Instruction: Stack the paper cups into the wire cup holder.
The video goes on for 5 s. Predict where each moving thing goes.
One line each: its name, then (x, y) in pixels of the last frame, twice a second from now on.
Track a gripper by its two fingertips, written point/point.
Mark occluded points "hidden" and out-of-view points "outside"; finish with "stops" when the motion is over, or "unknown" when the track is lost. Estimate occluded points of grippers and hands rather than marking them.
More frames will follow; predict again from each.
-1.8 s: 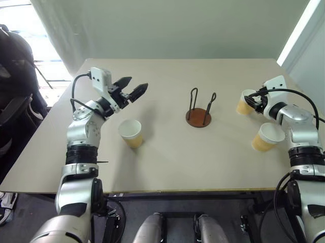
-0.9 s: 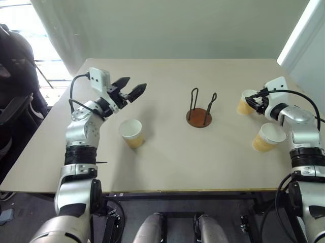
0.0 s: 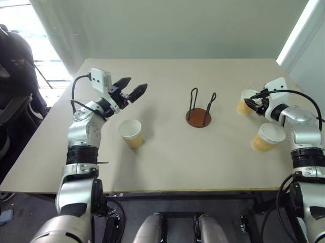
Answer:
wire cup holder with wooden base: (200, 111) (200, 111) (200, 111) (200, 111) (200, 111) (200, 111) (197, 114) (193, 122) (191, 127) (192, 130) (192, 132)
left gripper: (131, 77)/(148, 84) (132, 77)/(148, 84) (133, 77)/(149, 84) (133, 77)/(149, 84) (133, 77)/(149, 84) (133, 77)/(149, 85) (133, 77)/(149, 85) (133, 78)/(149, 85) (142, 91)/(151, 106) (148, 103)/(151, 122) (150, 105)/(151, 125)
right gripper: (251, 97)/(244, 99) (237, 104)/(225, 114) (223, 108)/(211, 122) (214, 108)/(203, 122) (209, 106)/(198, 119) (204, 108)/(198, 114) (201, 112)/(198, 115) (198, 119)/(196, 121) (195, 123)/(194, 126) (197, 126)/(195, 128) (197, 129)/(196, 131)

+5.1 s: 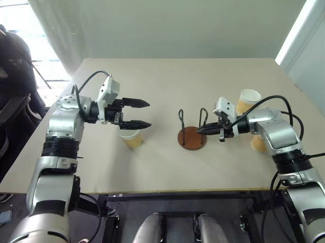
left gripper: (150, 105)/(151, 125) (150, 105)/(151, 125) (151, 105)/(153, 125) (151, 106)/(152, 126) (149, 107)/(150, 128) (143, 109)/(144, 130) (137, 114)/(134, 136) (131, 119)/(125, 142) (129, 125)/(121, 147) (126, 135)/(123, 145) (126, 138)/(127, 144)
right gripper: (198, 129)/(196, 132) (200, 128)/(198, 135) (205, 126)/(203, 139) (209, 123)/(206, 141) (214, 121)/(212, 141) (217, 121)/(216, 142) (219, 121)/(218, 143) (219, 122)/(219, 144) (220, 122)/(221, 145) (221, 123)/(222, 145) (230, 120)/(234, 144)

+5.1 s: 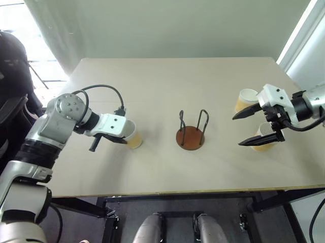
yellow paper cup: (129, 134) (136, 124) (145, 104) (163, 92) (182, 93) (200, 93) (199, 97) (198, 102) (198, 108) (201, 125) (199, 130)
yellow paper cup: (268, 137) (268, 137) (268, 137) (269, 138) (272, 139) (274, 141) (274, 141) (274, 141) (274, 141) (274, 141) (270, 141)
left gripper: (126, 138)/(128, 143) (133, 127)/(135, 133) (139, 106)/(144, 114) (157, 93)/(162, 102) (175, 93)/(179, 104) (194, 94)/(196, 105) (194, 99)/(194, 109) (193, 103)/(192, 113) (193, 106)/(191, 117) (199, 105)/(185, 125) (194, 89)/(184, 112)
right gripper: (232, 119)/(238, 144) (235, 113)/(240, 138) (237, 113)/(240, 136) (239, 115)/(241, 137) (241, 115)/(244, 138) (243, 115)/(246, 138) (244, 116)/(248, 139) (244, 114)/(248, 138) stops

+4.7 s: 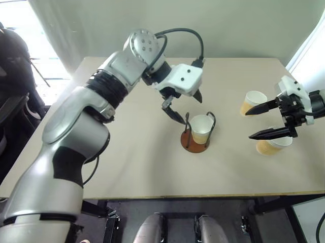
wire cup holder with wooden base: (197, 135) (194, 137) stops
yellow paper cup: (202, 129) (198, 131) (196, 132) (195, 132) (194, 132) (194, 132) (193, 131) (194, 130) stops
yellow paper cup: (253, 103) (247, 107) (243, 109) (243, 109) (242, 109) (241, 109) (240, 108) (243, 106) (244, 105) stops
yellow paper cup: (274, 141) (268, 141) (264, 141) (264, 141) (262, 141) (261, 140) (261, 139) (264, 139) (266, 139) stops
left gripper: (201, 103)/(186, 125) (189, 80)/(183, 104) (181, 73)/(180, 96) (178, 73)/(177, 96) (177, 80)/(176, 101) (175, 81)/(175, 101) (172, 78)/(174, 97) (165, 82)/(169, 99) (165, 82)/(168, 100) (162, 89)/(164, 107) (155, 103)/(154, 123)
right gripper: (245, 114)/(248, 137) (243, 112)/(245, 135) (239, 110)/(240, 132) (236, 108)/(238, 130) (237, 100)/(236, 122) (238, 92)/(234, 113) (239, 89)/(232, 109) (242, 94)/(234, 111) (244, 99)/(239, 114) (243, 104)/(241, 113) (239, 106)/(238, 110)

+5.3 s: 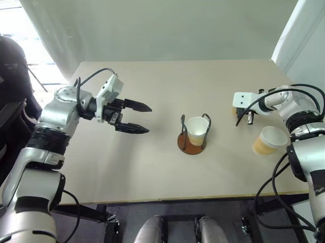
yellow paper cup: (244, 105) (233, 99) (221, 93) (211, 93) (207, 105) (204, 116) (201, 117) (203, 113) (203, 118) (201, 125) (199, 128)
left gripper: (152, 111)/(149, 131) (155, 110)/(152, 130) (159, 111)/(157, 131) (163, 111)/(160, 131) (163, 111)/(161, 131) (164, 111)/(161, 131) (164, 111)/(161, 131) (165, 111)/(161, 131) (166, 110)/(162, 130) (167, 108)/(163, 129) (170, 107)/(165, 128)
right gripper: (238, 107)/(237, 111) (236, 101)/(234, 105) (226, 95)/(224, 101) (217, 95)/(214, 102) (213, 106)/(211, 113) (209, 118)/(208, 125) (206, 120)/(205, 127) (209, 117)/(208, 123) (221, 120)/(223, 132) (236, 122)/(240, 144) (250, 128)/(256, 153)

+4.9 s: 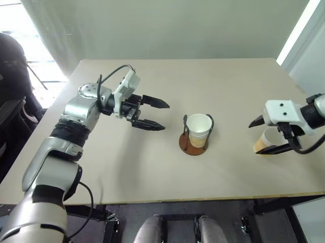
yellow paper cup: (271, 141) (271, 141) (271, 141) (271, 141) (261, 124) (245, 108) (225, 99) (213, 102) (207, 108) (206, 111) (205, 116)
right gripper: (248, 127)/(255, 153) (258, 133)/(261, 152) (267, 139)/(268, 150) (275, 144)/(273, 149) (267, 128)/(266, 133) (253, 113)/(251, 119) (233, 105)/(232, 112) (221, 108)/(219, 114) (215, 114)/(214, 120) (214, 116)/(214, 123) (211, 118)/(216, 128)

